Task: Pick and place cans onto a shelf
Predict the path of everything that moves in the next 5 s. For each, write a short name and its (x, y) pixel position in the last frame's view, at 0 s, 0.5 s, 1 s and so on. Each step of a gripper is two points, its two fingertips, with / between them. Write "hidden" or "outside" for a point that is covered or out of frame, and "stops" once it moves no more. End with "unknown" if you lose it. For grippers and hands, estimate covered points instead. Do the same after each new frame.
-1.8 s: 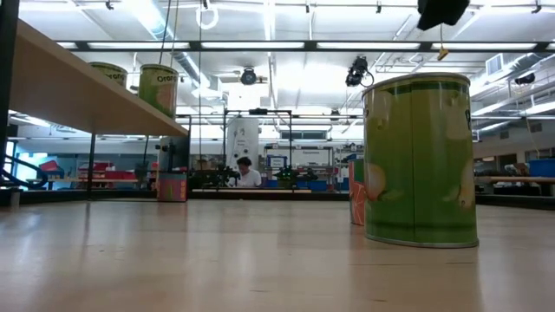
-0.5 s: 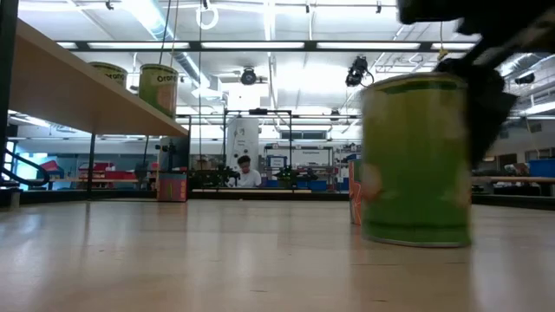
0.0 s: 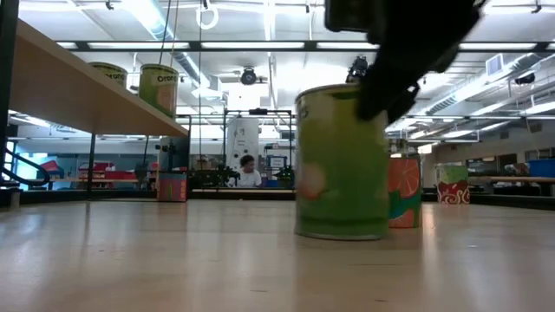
green pear can: (342, 162) (304, 167) (303, 167) (303, 167) (303, 167) (303, 167) (303, 167) (303, 167) (303, 167) (286, 120) (259, 42)
short can with citrus pattern: (386, 192) (386, 192) (386, 192) (386, 192) (386, 192) (386, 192) (386, 192) (386, 192) (386, 192) (392, 192) (402, 192)
robot's left gripper: outside outside outside (292, 52)/(282, 17) (322, 82)/(320, 48) (314, 98)/(310, 64) (315, 94)/(302, 63) (316, 119)/(305, 98) (311, 155)/(296, 146) (319, 147)/(308, 141) (297, 27)/outside
robot's right gripper: (359, 120)/(352, 149) (290, 107)/(302, 133) outside/(366, 39) outside/(418, 24) (446, 0)/(433, 41) (426, 13)/(425, 49) (417, 19)/(421, 53) (415, 16)/(419, 52) (411, 12)/(418, 50) stops

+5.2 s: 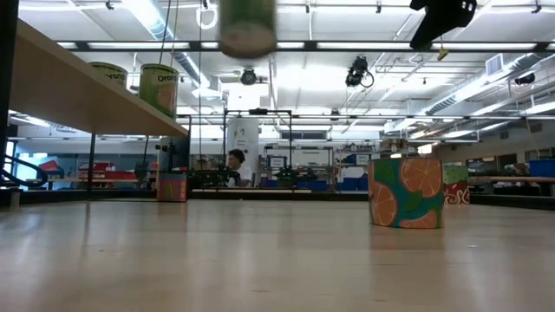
green pear can: (248, 10) (184, 23) (120, 36) (56, 49) (54, 61) (47, 58) (42, 55) stops
robot's left gripper: (256, 3)/outside outside outside (74, 48)/(40, 32) (74, 57)/(36, 43) (71, 58)/(32, 41) (62, 58)/(20, 37) (59, 50)/(15, 25) (62, 51)/(12, 23) (68, 30)/outside outside
robot's right gripper: (414, 12)/(414, 48) outside/(381, 32) (339, 3)/(359, 39) outside/(356, 35) outside/(356, 35) outside/(357, 35) outside/(357, 34) outside/(353, 30) outside/(355, 26) stops

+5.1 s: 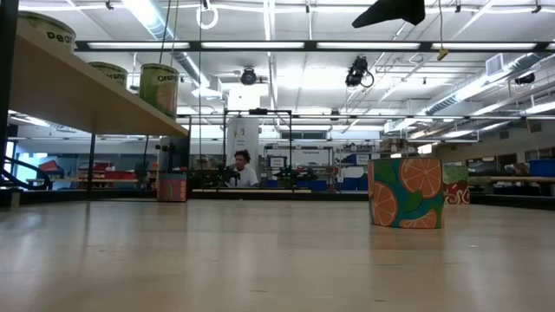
green pear can: hidden hidden hidden hidden hidden hidden (392, 142) (321, 164) (298, 170) (290, 172) (283, 173)
robot's right gripper: outside/(356, 27) (416, 60)/(447, 74) (490, 66)/(518, 81) outside outside outside (401, 125)/(435, 128) (298, 143)/(330, 148) (270, 138)/(309, 147) (327, 116)/(351, 113) (300, 141)/(333, 146)

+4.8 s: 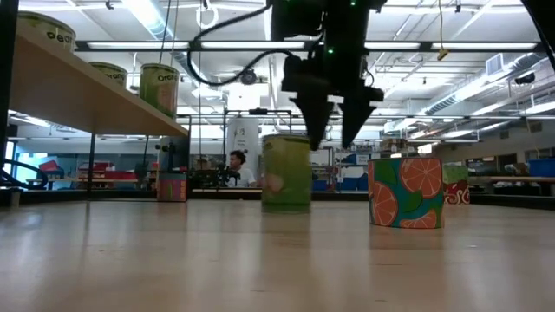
green pear can: (286, 173) (279, 173) (272, 173) (265, 172) (265, 172) (262, 171) (259, 170) (226, 176) (184, 184) (160, 184) (151, 184)
robot's left gripper: outside outside (229, 11)/outside (262, 84)/(270, 61) (269, 101)/(271, 86) (263, 123)/(264, 110) (273, 145)/(278, 139) (265, 178)/(269, 178) (275, 146)/(278, 142) (298, 75)/(304, 60) (303, 69)/(314, 49)
robot's right gripper: (313, 149)/(344, 147) (320, 83)/(350, 97) outside/(389, 15) outside/(387, 20) (361, 2)/(383, 27) (361, 4)/(383, 27) (362, 4)/(384, 27) outside/(385, 22) outside/(391, 18) outside/(399, 9) outside/(405, 20)

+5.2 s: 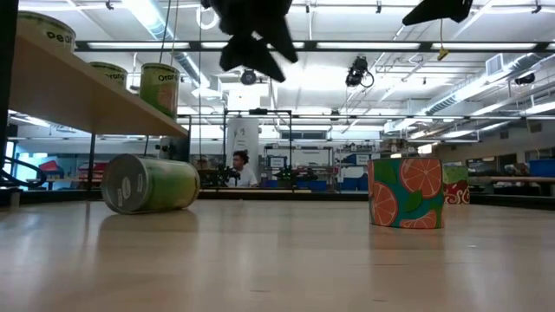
green pear can: (150, 184) (165, 184) (191, 185) (215, 185) (225, 185) (226, 185) (217, 185) (195, 185) (194, 185) (193, 185) (247, 131)
robot's left gripper: (284, 82)/(296, 63) (231, 110)/(265, 83) (212, 121)/(252, 114) (214, 136)/(263, 129) (226, 173)/(279, 163) (232, 188)/(284, 178) (234, 201)/(281, 190) (235, 171)/(251, 165) (223, 190)/(236, 191) (226, 204)/(239, 208) (271, 155)/(290, 154)
robot's right gripper: outside/(405, 25) outside/(402, 29) outside/(399, 33) outside/(403, 33) outside/(404, 34) outside/(404, 35) outside/(406, 36) (414, 5)/(410, 41) (410, 6)/(411, 43) (410, 6)/(411, 43) outside/(413, 34)

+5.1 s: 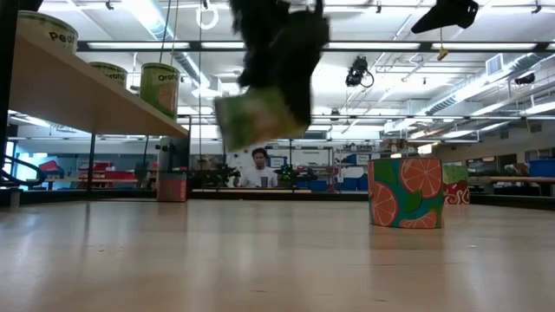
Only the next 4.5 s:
green pear can: (260, 117) (284, 9) hidden hidden (156, 0) (120, 9) (124, 33) (127, 48) (125, 61) (120, 65)
robot's left gripper: (289, 127)/(312, 123) (301, 12)/outside outside outside outside (139, 12)/outside (138, 28)/(162, 13) (143, 47)/(170, 35) (140, 58)/(169, 51) (135, 64)/(164, 61)
robot's right gripper: outside/(414, 31) outside outside stops

